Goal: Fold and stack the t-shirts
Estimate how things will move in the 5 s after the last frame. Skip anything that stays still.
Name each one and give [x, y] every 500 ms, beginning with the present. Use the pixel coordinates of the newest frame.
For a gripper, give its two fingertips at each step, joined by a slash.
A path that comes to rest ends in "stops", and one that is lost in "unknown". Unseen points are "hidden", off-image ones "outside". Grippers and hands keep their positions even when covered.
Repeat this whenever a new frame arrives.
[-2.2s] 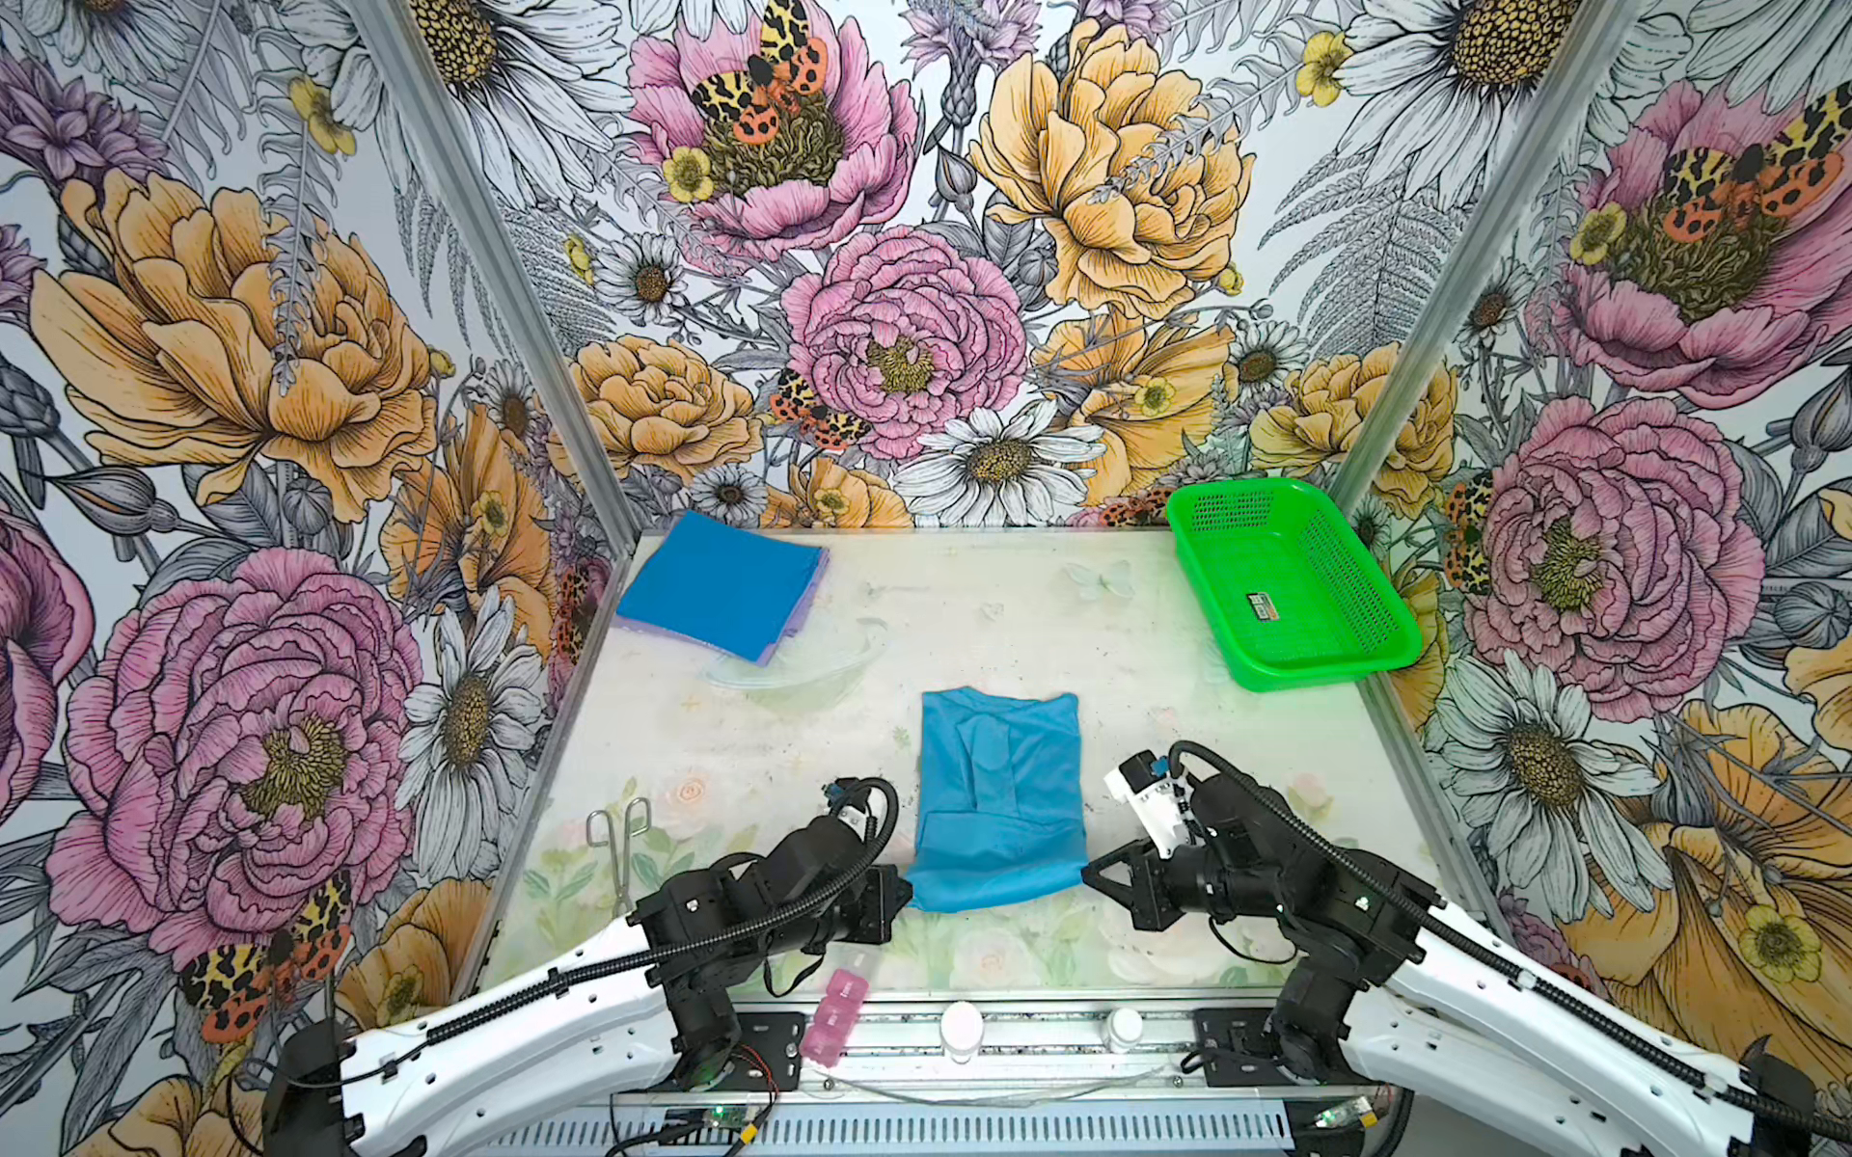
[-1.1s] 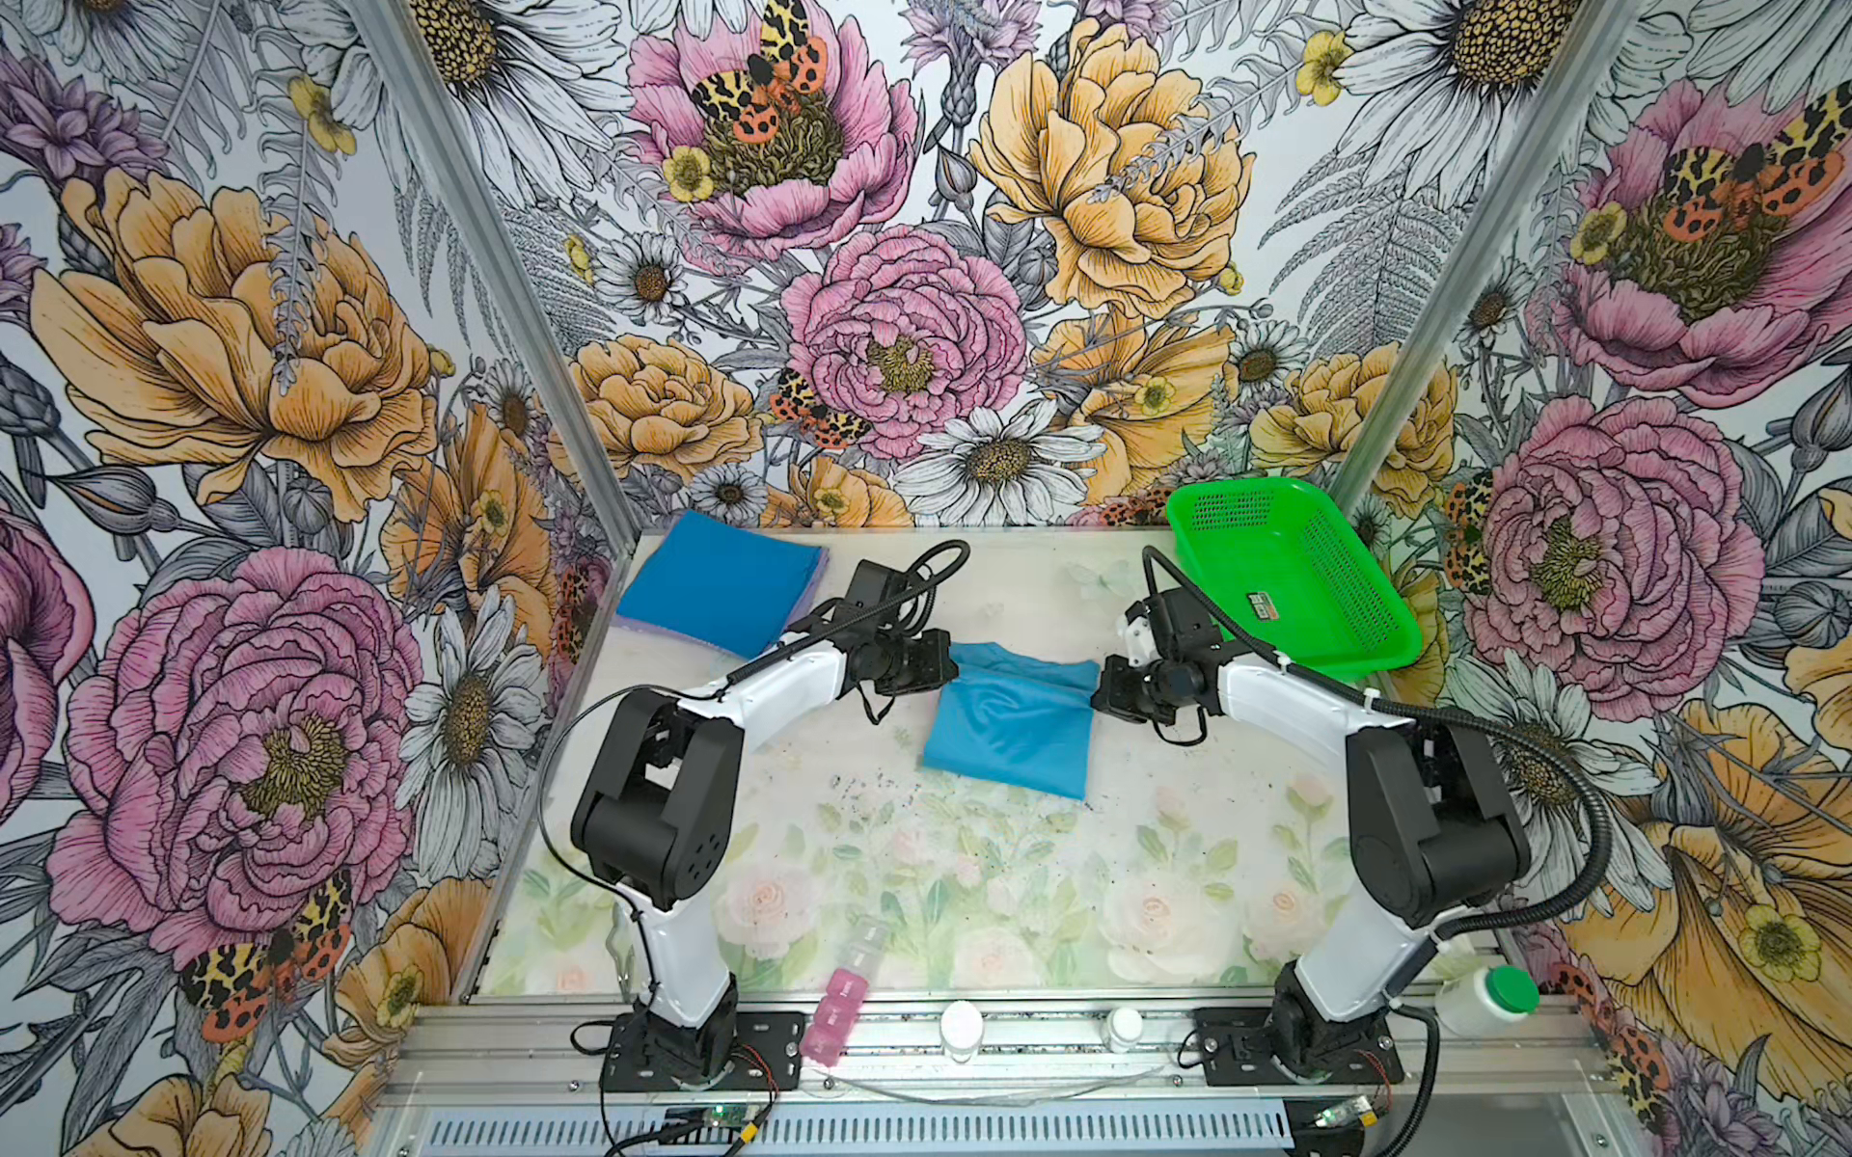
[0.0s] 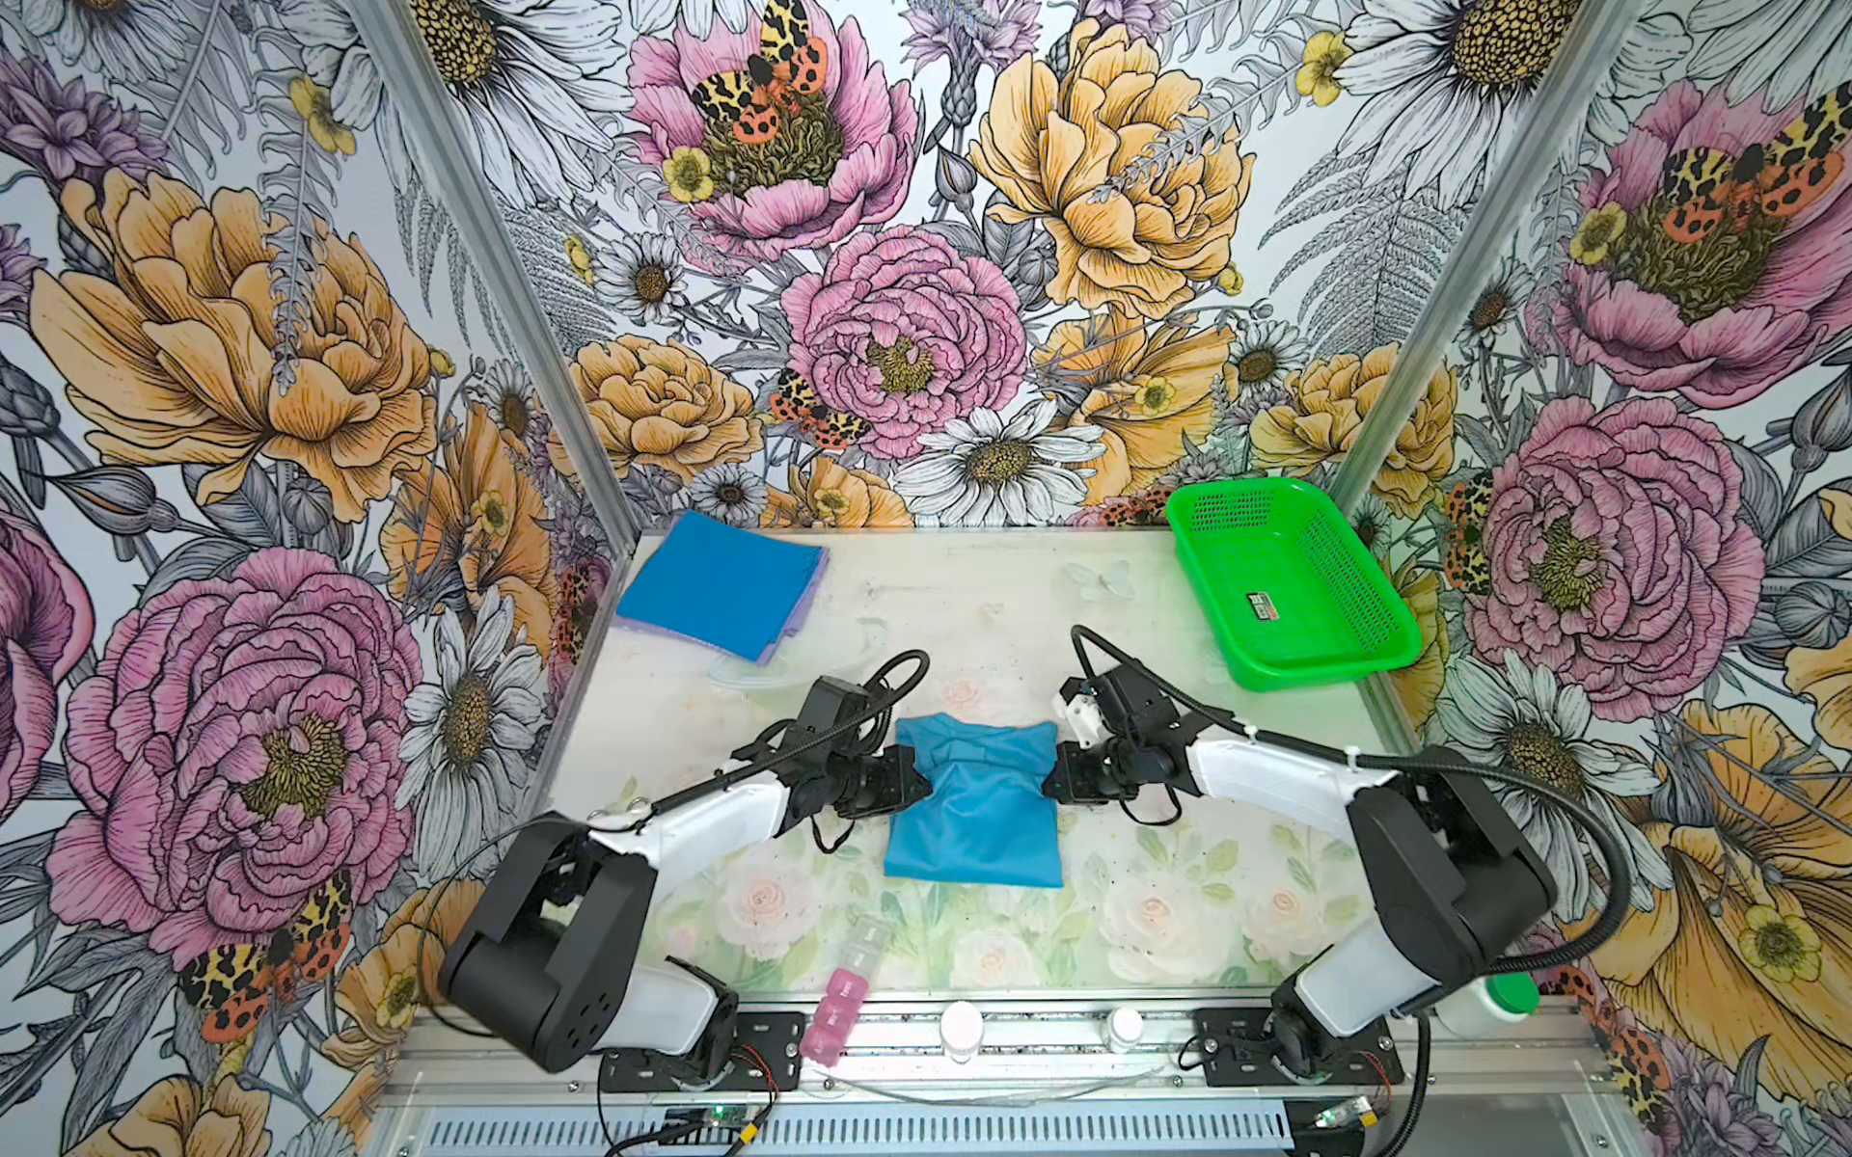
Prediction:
light blue t-shirt: [975, 801] [979, 782] [985, 761] [987, 746] [983, 744] [981, 743] [981, 743] [984, 741] stops
robot's left gripper: [927, 789]/[928, 789] [929, 743]/[930, 743] [919, 719]/[920, 719] [914, 702]/[915, 702] [875, 679]/[919, 654] [870, 728]/[914, 702] [867, 725]/[912, 699] [868, 727]/[912, 701] [868, 726]/[912, 699] [881, 726]/[925, 701] [884, 752]/[928, 732]
robot's right gripper: [1046, 788]/[1047, 788] [1049, 737]/[1050, 737] [1062, 704]/[1064, 705] [1047, 686]/[1049, 686] [1032, 660]/[1067, 667] [997, 674]/[1034, 677] [1017, 674]/[1037, 676] [1026, 673]/[1028, 673] [1052, 656]/[1053, 656] [1015, 655]/[1058, 657] [916, 682]/[954, 682]

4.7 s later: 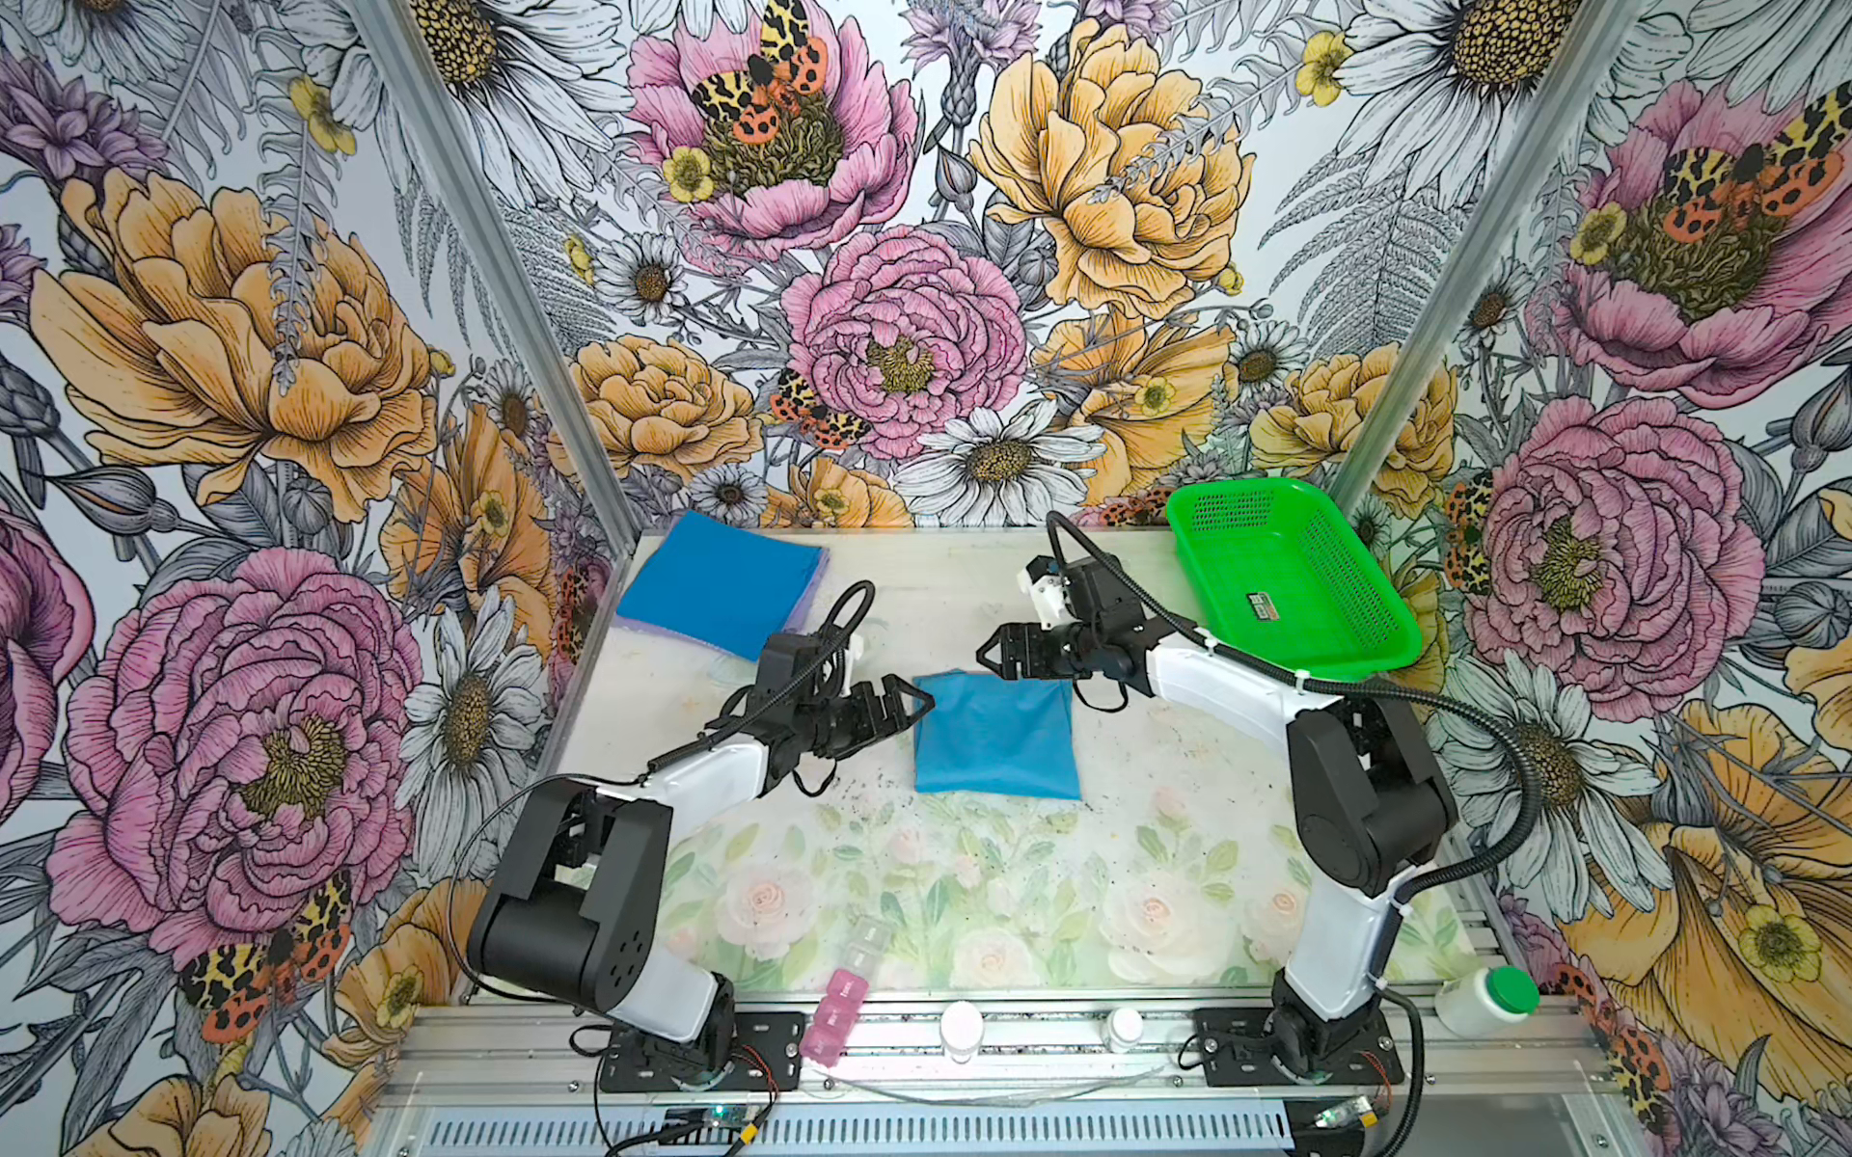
light blue t-shirt: [995, 735] [995, 735] [990, 718] [1004, 720] [998, 722] [992, 723] [992, 726] [1024, 758] stops
robot's left gripper: [888, 725]/[932, 703] [876, 754]/[920, 734] [904, 759]/[949, 741] [935, 706]/[978, 691] [933, 726]/[972, 706] [934, 724]/[970, 704] [930, 724]/[965, 703] [930, 731]/[966, 709] [991, 774]/[1034, 770] [973, 790]/[1015, 778] [972, 788]/[1014, 776]
robot's right gripper: [980, 655]/[1023, 655] [896, 692]/[934, 694] [922, 641]/[955, 657] [987, 638]/[1019, 657] [980, 728]/[1015, 745] [972, 741]/[1007, 747] [943, 748]/[973, 752] [976, 781]/[1007, 782] [1039, 757]/[1072, 765] [1059, 802]/[1099, 816] [1069, 692]/[1109, 710]

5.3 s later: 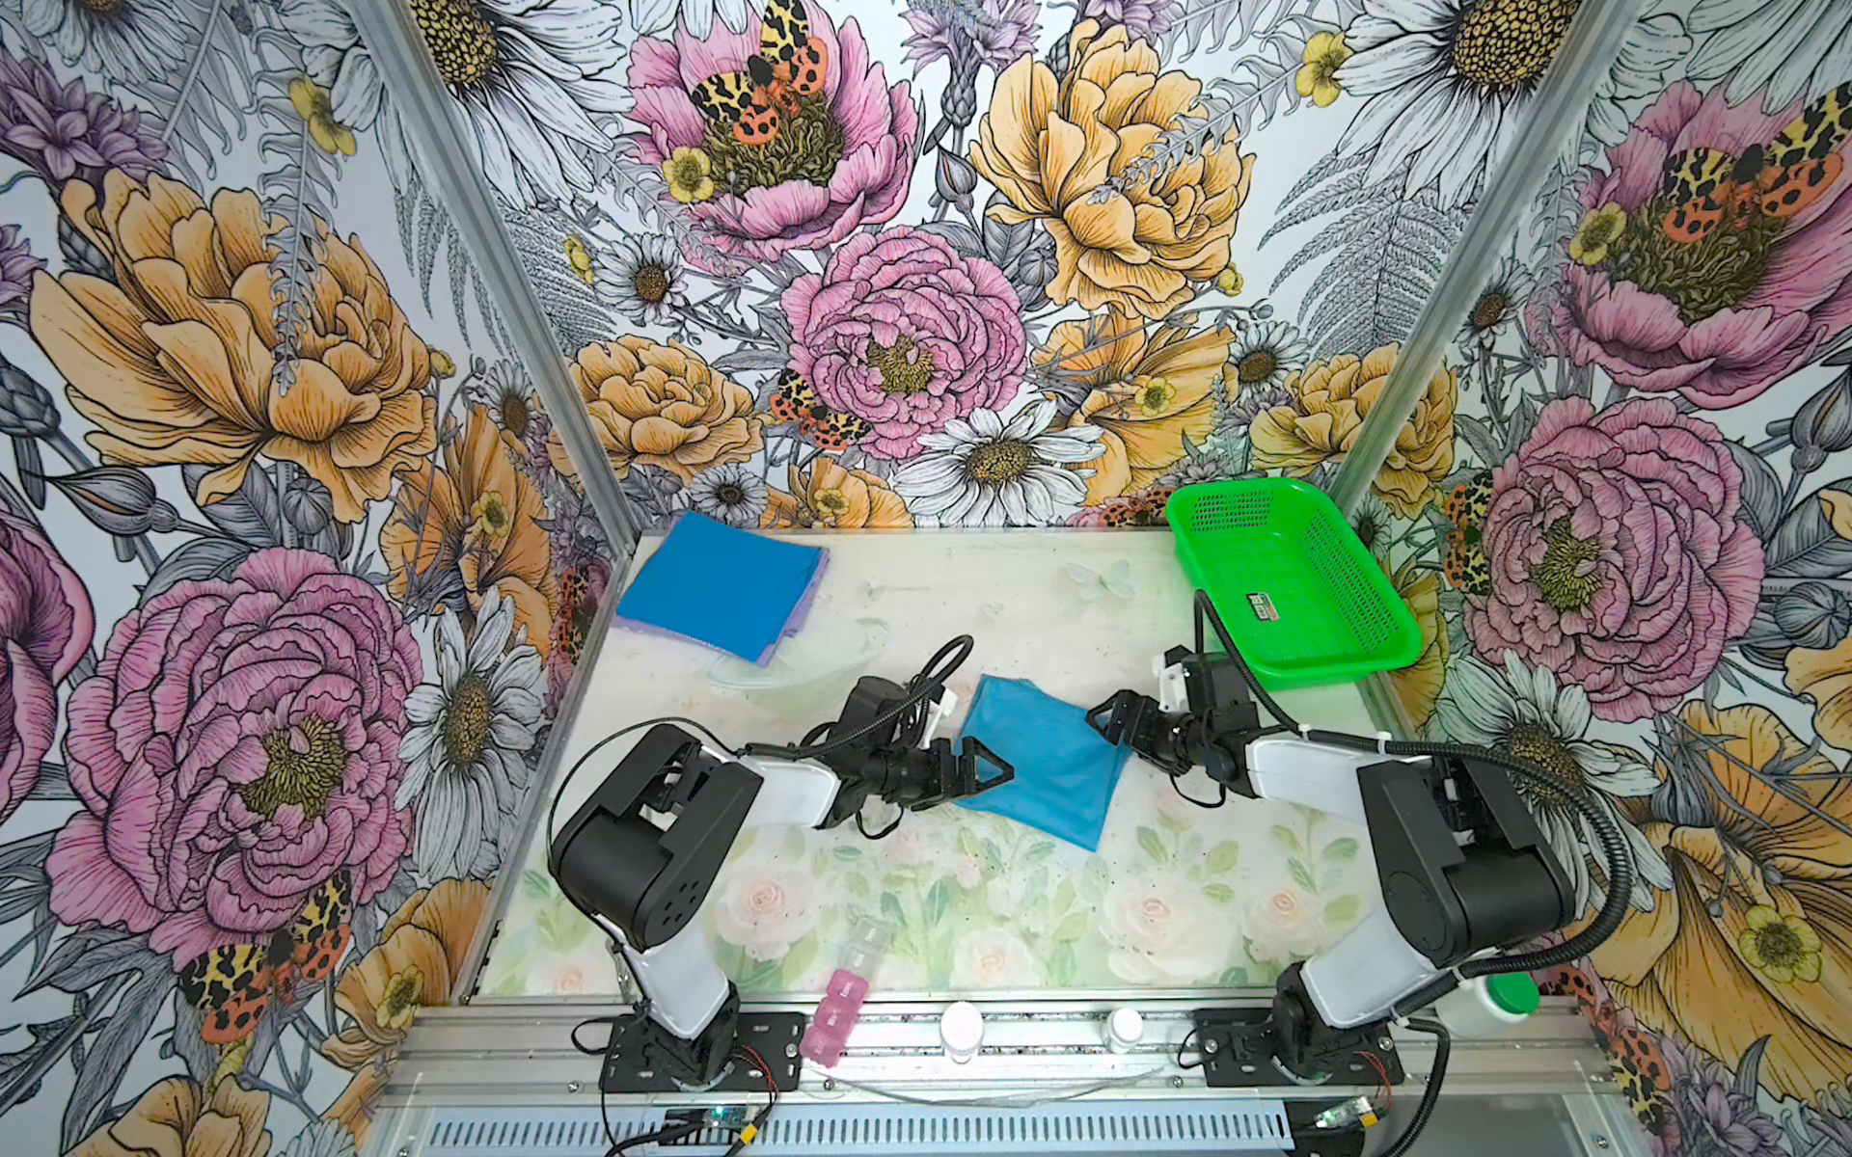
light blue t-shirt: [1036, 761] [1036, 761] [1036, 761] [1037, 761] [1039, 761] [1039, 761] [1042, 757] [1048, 755] [1013, 748] [932, 704] [826, 623]
robot's left gripper: [969, 787]/[1011, 774] [951, 730]/[996, 719] [944, 733]/[997, 725] [974, 739]/[1032, 740] [976, 741]/[1035, 746] [987, 748]/[1046, 754] [1019, 754]/[1067, 760] [1045, 761]/[1050, 762] [1014, 750]/[1022, 753] [906, 696]/[913, 701] [809, 599]/[816, 603]
robot's right gripper: [1090, 715]/[1131, 738] [1110, 707]/[1154, 727] [1087, 762]/[1133, 779] [1107, 781]/[1160, 799] [1117, 786]/[1179, 789] [1102, 778]/[1163, 779] [1083, 762]/[1141, 764] [1073, 753]/[1130, 757] [1116, 750]/[1173, 762] [1147, 742]/[1206, 755] [1149, 747]/[1208, 760]

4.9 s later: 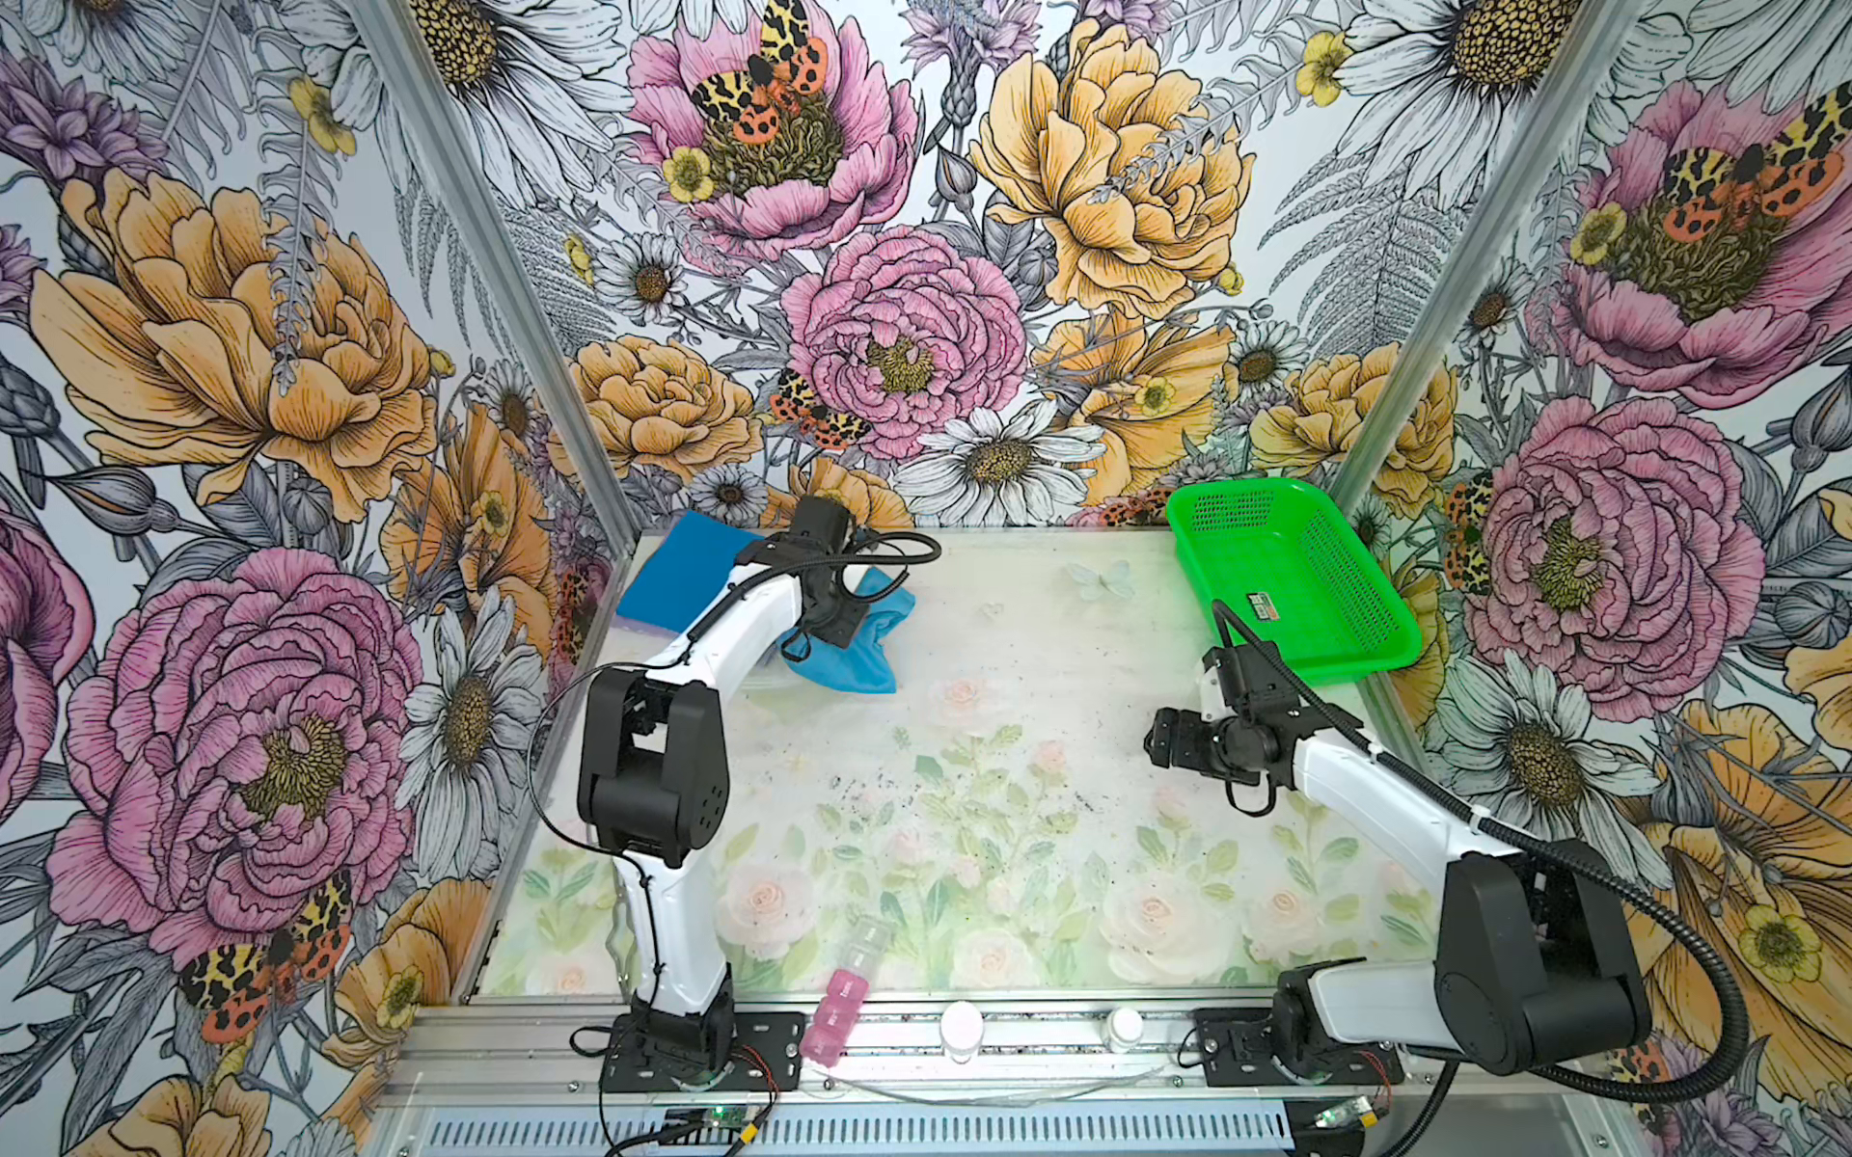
light blue t-shirt: [845, 631] [750, 593] [744, 587] [737, 587] stops
robot's left gripper: [832, 619]/[840, 623] [745, 577]/[752, 581] [733, 564]/[742, 570] [645, 531]/[707, 555] [609, 580]/[650, 554] [672, 609]/[691, 590] [657, 600]/[680, 579] [652, 602]/[677, 578] [660, 611]/[676, 594] [665, 600]/[666, 599] [646, 597]/[646, 597]
robot's right gripper: [1147, 744]/[1206, 757] [1150, 751]/[1209, 764] [1147, 760]/[1206, 773] [1145, 758]/[1202, 771] [1136, 751]/[1194, 762] [1136, 751]/[1194, 762] [1136, 751]/[1194, 762] [1136, 750]/[1194, 761] [1133, 751]/[1190, 762] [1045, 729]/[1093, 710] [968, 717]/[1006, 681]

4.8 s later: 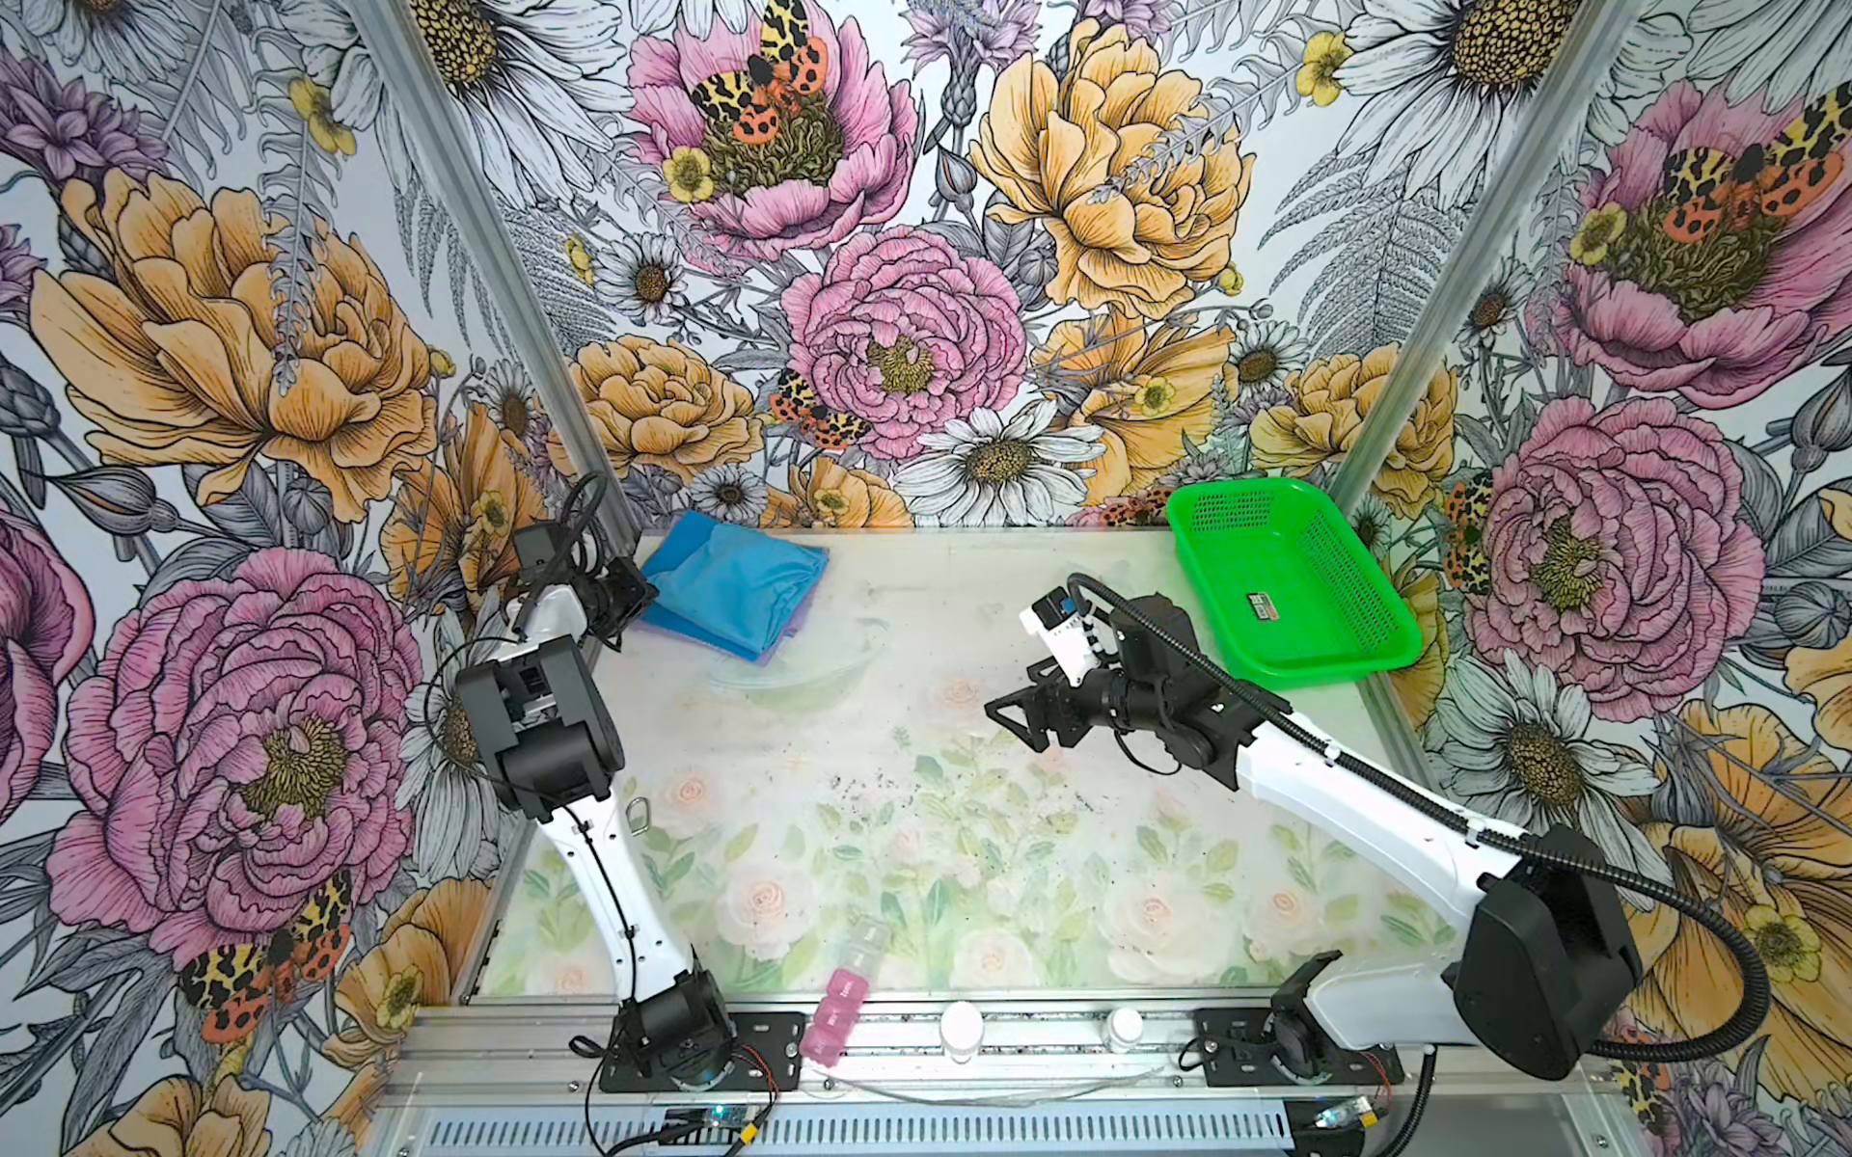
robot's left gripper: [653, 591]/[654, 590] [631, 597]/[632, 597] [619, 596]/[662, 554] [746, 556]/[799, 531] [795, 557]/[846, 566] [782, 563]/[819, 578] [797, 573]/[810, 579] [797, 561]/[798, 561] [782, 533]/[783, 533] [742, 532]/[805, 534] [689, 544]/[741, 519]
robot's right gripper: [988, 708]/[1029, 674] [953, 729]/[990, 690] [953, 728]/[990, 690] [959, 718]/[1001, 684] [981, 724]/[1026, 693] [984, 720]/[1030, 690] [989, 722]/[1035, 692] [992, 724]/[1038, 696] [992, 726]/[1038, 697] [989, 733]/[1034, 704] [965, 737]/[1007, 703]

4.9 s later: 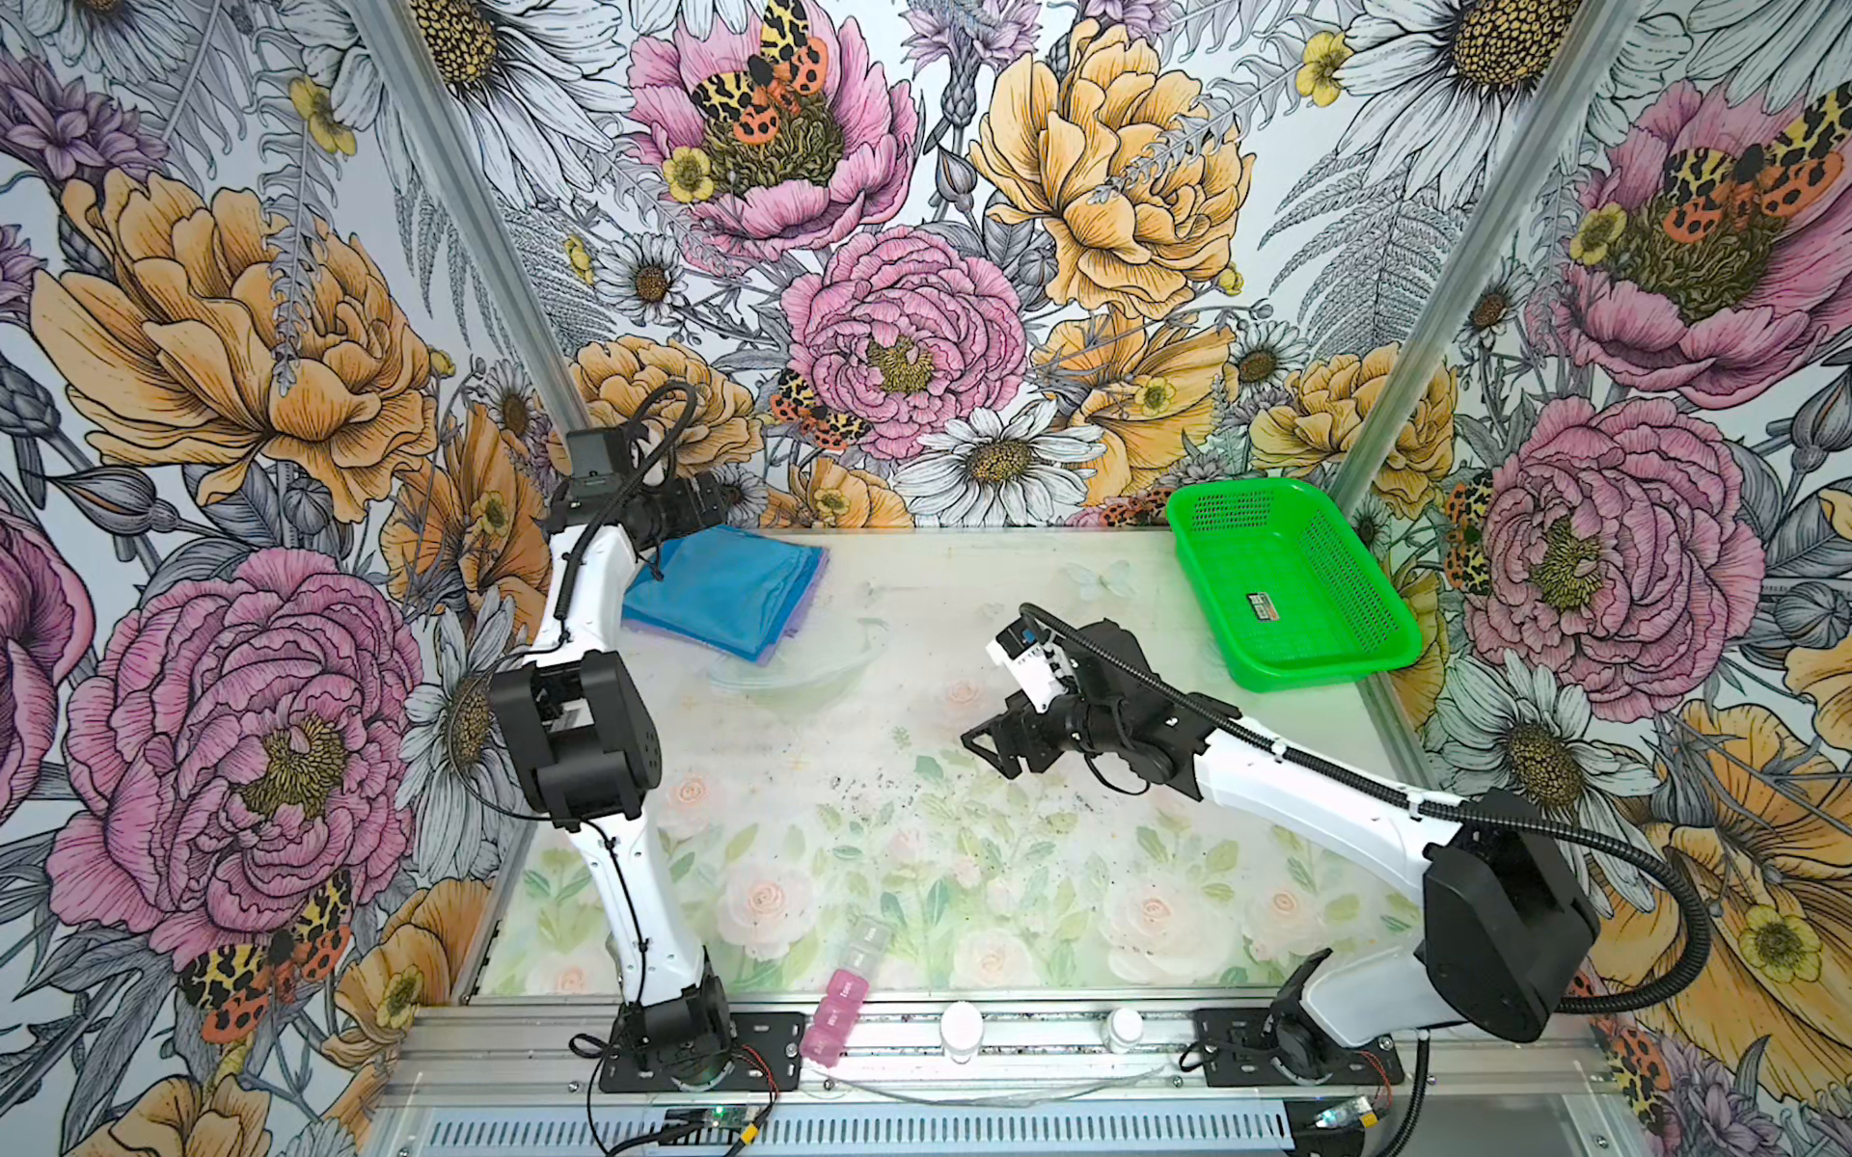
robot's left gripper: [673, 519]/[731, 497] [712, 569]/[754, 541] [696, 559]/[732, 530] [700, 527]/[731, 501] [718, 541]/[747, 515] [758, 541]/[787, 520] [756, 529]/[786, 509] [731, 542]/[758, 518] [730, 524]/[759, 500] [793, 561]/[817, 538] [791, 544]/[813, 524]

